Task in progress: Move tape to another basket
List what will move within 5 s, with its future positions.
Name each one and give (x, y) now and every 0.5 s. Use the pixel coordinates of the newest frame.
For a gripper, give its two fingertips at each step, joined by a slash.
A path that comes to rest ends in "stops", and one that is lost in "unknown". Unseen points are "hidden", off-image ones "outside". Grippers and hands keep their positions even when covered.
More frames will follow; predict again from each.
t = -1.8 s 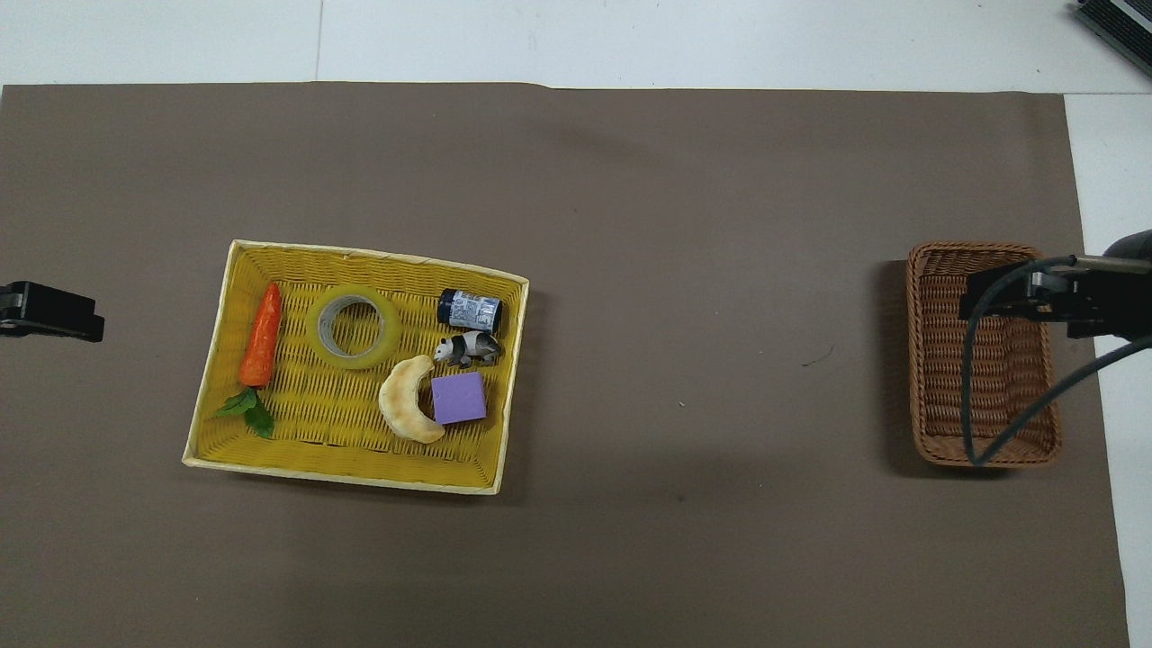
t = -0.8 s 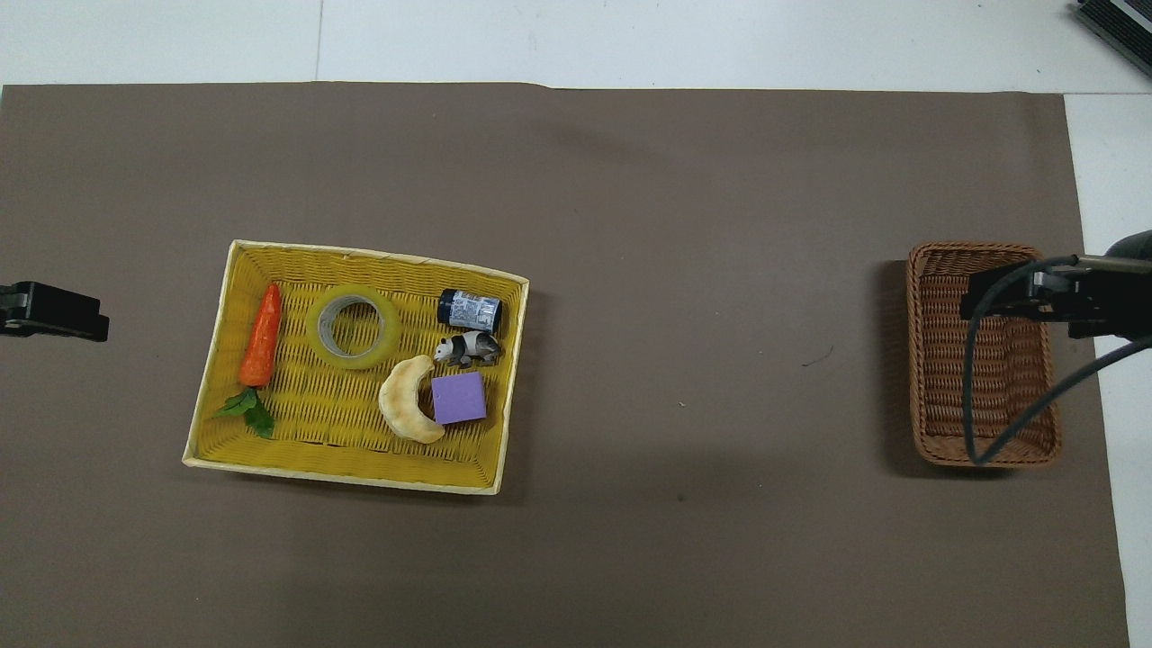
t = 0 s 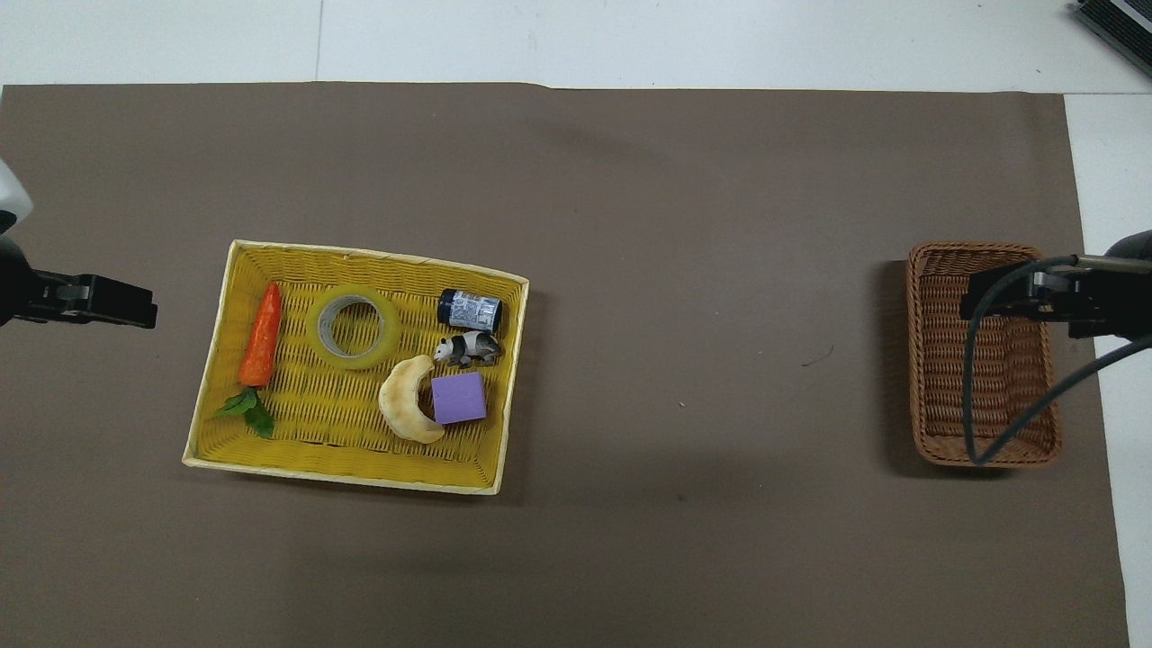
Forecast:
yellow tape roll: (353, 326) (353, 326) (353, 326) (353, 326) (354, 328) (344, 323) (294, 294) (235, 288) (210, 301) (307, 302) (480, 306)
robot's left gripper: (144, 314)/(42, 309) (229, 285)/(137, 282) (293, 298)/(215, 295) (339, 328)/(272, 326) (344, 342)/(312, 344) (322, 327)/(306, 328) (256, 292)/(237, 294) (177, 295)/(154, 298) (156, 316)/(132, 319) (267, 303)/(247, 306) (453, 309)/(433, 310)
robot's right gripper: (1069, 324)/(968, 307) (1069, 324)/(969, 307) (1073, 324)/(972, 307) (1073, 324)/(972, 307) (1073, 324)/(973, 307) (1074, 324)/(973, 307) (1074, 324)/(973, 307) (1075, 324)/(974, 307) (1079, 322)/(978, 307) (975, 267)/(893, 263) (794, 259)/(723, 251)

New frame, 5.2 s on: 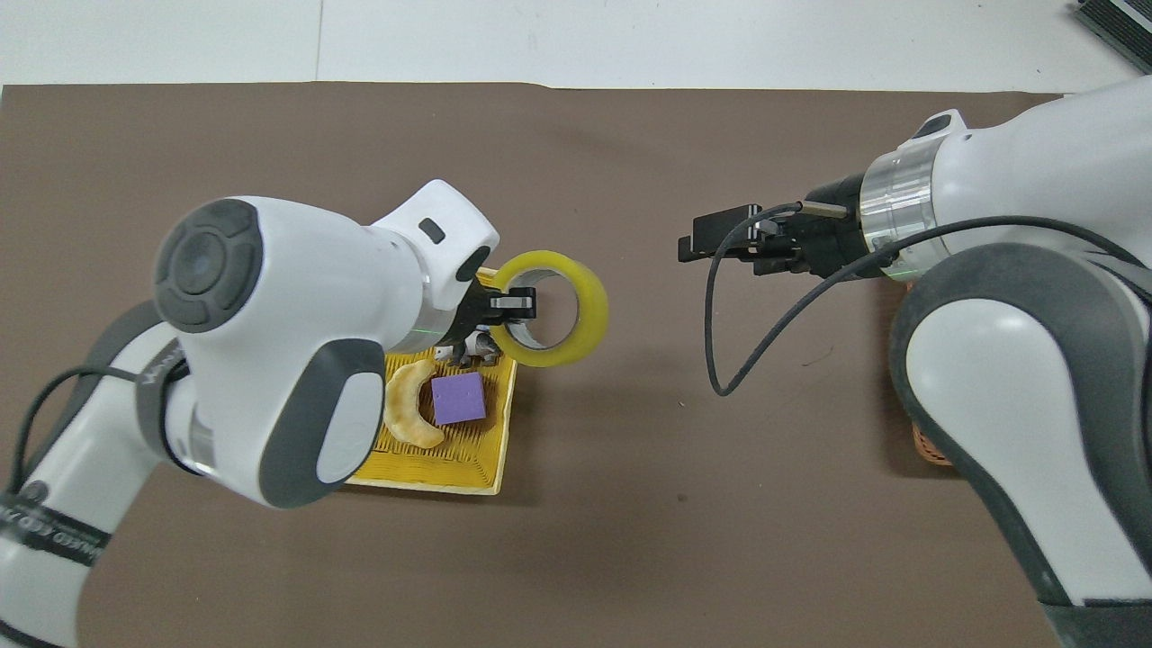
yellow tape roll: (547, 308) (631, 301) (677, 299) (716, 286) (726, 281) (771, 270) (875, 267) (992, 296) (1008, 319) (994, 343) (988, 344)
robot's left gripper: (522, 309)/(504, 310) (607, 301)/(589, 303) (683, 299)/(665, 303) (695, 287)/(677, 292) (694, 279)/(670, 286) (650, 252)/(575, 294) (483, 262)/(407, 303) (268, 259)/(181, 281) (96, 323)/outside (102, 327)/outside (101, 327)/outside
robot's right gripper: (754, 265)/(686, 252) (742, 267)/(678, 264) (747, 268)/(687, 268) (758, 265)/(700, 265) (729, 269)/(709, 268) (730, 265)/(730, 265) (855, 269)/(855, 269) (994, 291)/(994, 291) (990, 325)/(990, 325) (987, 341)/(987, 341) (979, 342)/(978, 342)

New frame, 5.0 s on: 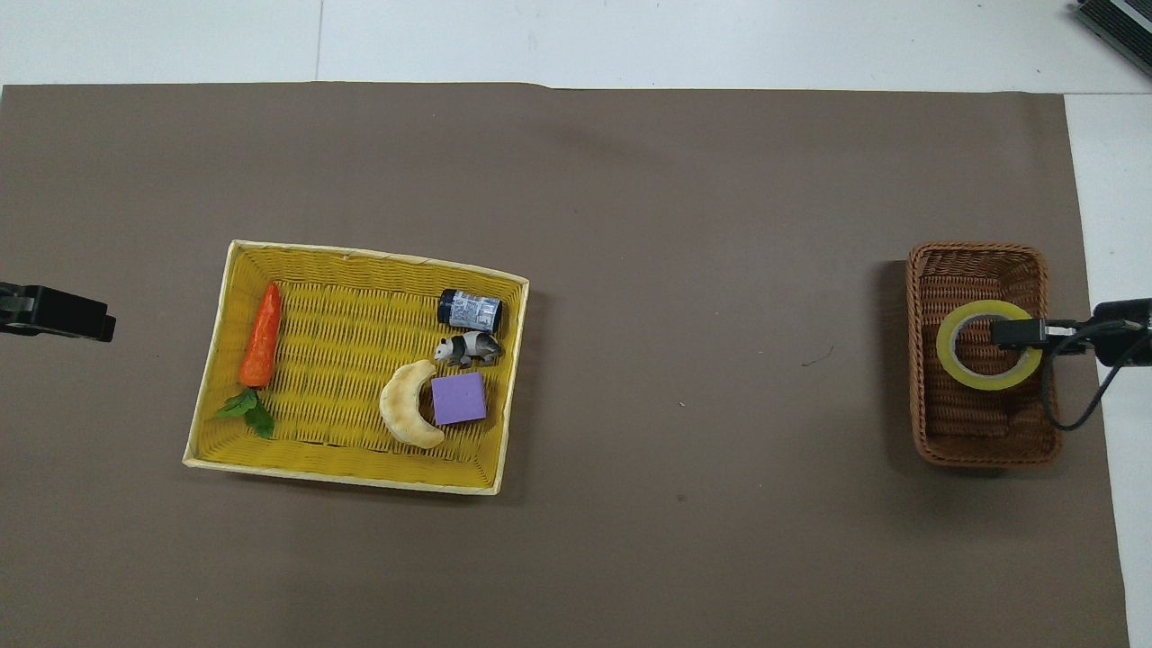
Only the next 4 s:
robot's right gripper: (979, 342)/(978, 341) (1001, 338)/(973, 331) (1053, 279)/(999, 274) (1048, 243)/(972, 233) (1010, 266)/(926, 243) (1066, 294)/(968, 266) outside/(1058, 306) stops

